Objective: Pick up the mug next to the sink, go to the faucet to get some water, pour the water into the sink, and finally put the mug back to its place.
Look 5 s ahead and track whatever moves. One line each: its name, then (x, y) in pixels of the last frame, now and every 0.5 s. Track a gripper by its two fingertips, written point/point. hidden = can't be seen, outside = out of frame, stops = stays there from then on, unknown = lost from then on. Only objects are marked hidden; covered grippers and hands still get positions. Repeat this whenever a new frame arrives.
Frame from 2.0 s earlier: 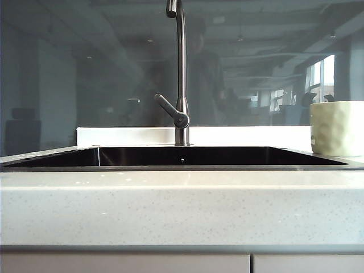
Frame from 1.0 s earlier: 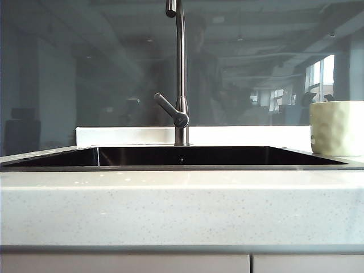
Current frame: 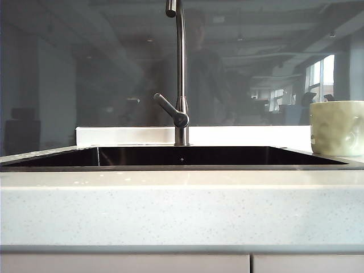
pale yellow mug: (338, 129) (338, 129) (338, 129) (341, 128) (337, 116) (304, 60) (230, 32) (191, 29) (174, 36) (174, 34) (175, 31)
robot's left gripper: outside outside outside outside outside (56, 67)/(57, 66) (114, 102)/(130, 89) (156, 99)/(171, 88) (162, 92)/(175, 81) (165, 93)/(176, 83) (168, 94)/(177, 84)
robot's right gripper: outside outside outside outside outside (339, 57)/(342, 58) (259, 35)/(262, 37) (215, 42)/(217, 43) (201, 43)/(204, 44) (203, 39)/(206, 41) (203, 35)/(206, 36)

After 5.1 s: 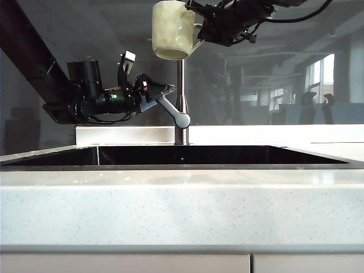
pale yellow mug: (175, 30) (175, 30) (175, 30) (175, 30) (175, 30) (175, 31) (175, 32) (175, 33) (181, 44) (196, 43) (210, 49)
robot's left gripper: (168, 94)/(176, 85) (164, 94)/(172, 86) (155, 94)/(168, 89) (154, 98)/(168, 93) (153, 98)/(167, 93) (152, 99)/(167, 94) (147, 98)/(165, 95) (144, 92)/(161, 90) (157, 91)/(166, 86) (142, 92)/(148, 85) (135, 93)/(139, 84)
robot's right gripper: (203, 35)/(206, 36) (203, 35)/(206, 36) (203, 35)/(206, 37) (204, 35)/(206, 36) (204, 35)/(206, 36) (203, 35)/(206, 36) (203, 36)/(206, 37) (203, 37)/(206, 38) (208, 42)/(211, 43) (225, 34)/(228, 34) (228, 31)/(231, 30)

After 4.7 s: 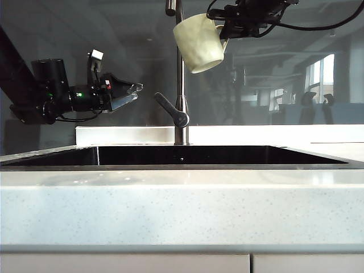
pale yellow mug: (200, 43) (218, 52) (237, 56) (243, 54) (243, 51) (246, 53) (256, 65) (320, 89) (335, 113) (330, 122) (322, 123)
robot's right gripper: (225, 34)/(228, 34) (233, 28)/(236, 27) (245, 29)/(247, 26) (240, 27)/(240, 23) (227, 22)/(227, 18) (235, 22)/(236, 19) (268, 54)/(271, 53) (351, 70)/(355, 70) outside outside (356, 107)/(359, 107)

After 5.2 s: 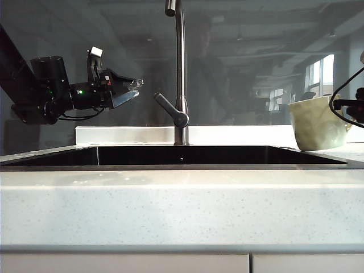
pale yellow mug: (319, 123) (325, 124) (329, 126) (332, 128) stops
robot's left gripper: (139, 90)/(143, 80) (139, 90)/(143, 80) (139, 90)/(143, 80) (139, 90)/(143, 80) (139, 90)/(143, 80) (139, 90)/(143, 80) (139, 91)/(143, 80) (137, 78)/(137, 76) (124, 37)/(124, 36) outside outside
robot's right gripper: (353, 108)/(357, 108) (363, 109)/outside (363, 114)/outside outside outside outside outside outside outside outside outside

